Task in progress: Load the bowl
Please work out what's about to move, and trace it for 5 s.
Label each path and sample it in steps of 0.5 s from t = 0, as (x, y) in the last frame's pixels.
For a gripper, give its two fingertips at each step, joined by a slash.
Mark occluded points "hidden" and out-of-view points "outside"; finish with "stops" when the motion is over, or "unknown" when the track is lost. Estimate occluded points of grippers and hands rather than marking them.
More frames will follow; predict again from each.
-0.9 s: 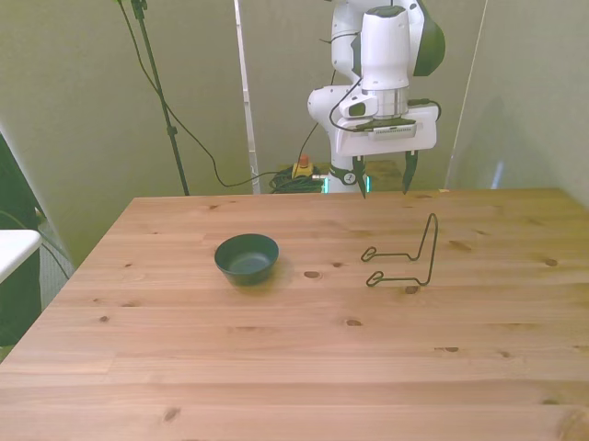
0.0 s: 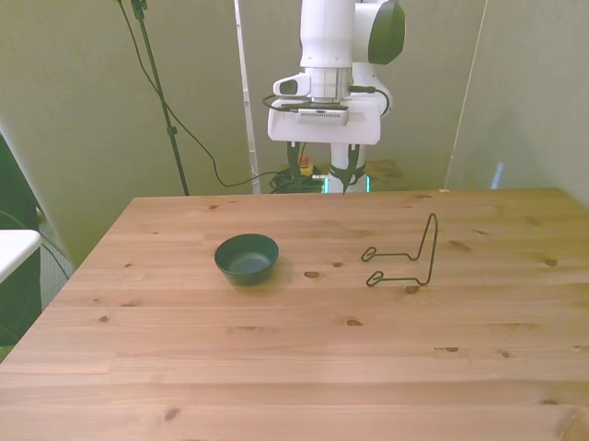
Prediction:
dark green bowl: (247, 259) (247, 259) (247, 259) (247, 259) (247, 259) (247, 259) (249, 258) (251, 257) (275, 245) (314, 226) (353, 208)
gripper: (298, 187)/(340, 191) (257, 221)/(300, 228) (257, 245)/(298, 253) (258, 247)/(298, 257) (254, 250)/(294, 260) (263, 252)/(288, 259) (275, 255)/(283, 257) (279, 256)/(279, 256) (332, 198)/(332, 198) (379, 168)/(379, 168) (383, 168)/(383, 168)

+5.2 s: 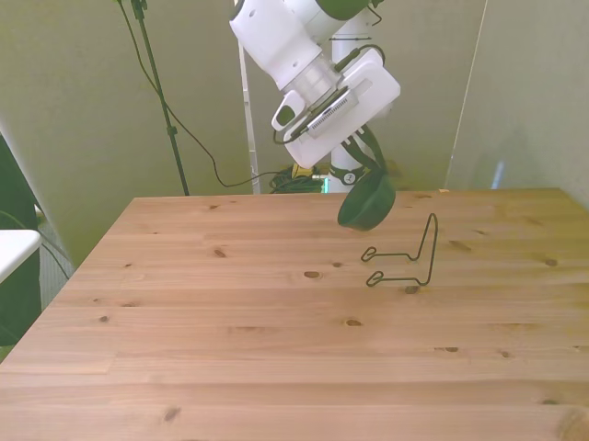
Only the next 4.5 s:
dark green bowl: (368, 200) (378, 211) (390, 220) (400, 222) (407, 224) (406, 232) (400, 246) stops
gripper: (389, 174)/(389, 174) (392, 186)/(392, 186) (406, 192)/(406, 192) (420, 190)/(420, 190) (429, 197)/(429, 197) (421, 206)/(421, 206) (406, 224)/(406, 224) (406, 224)/(406, 224) (412, 225)/(416, 222) (406, 229)/(424, 217)

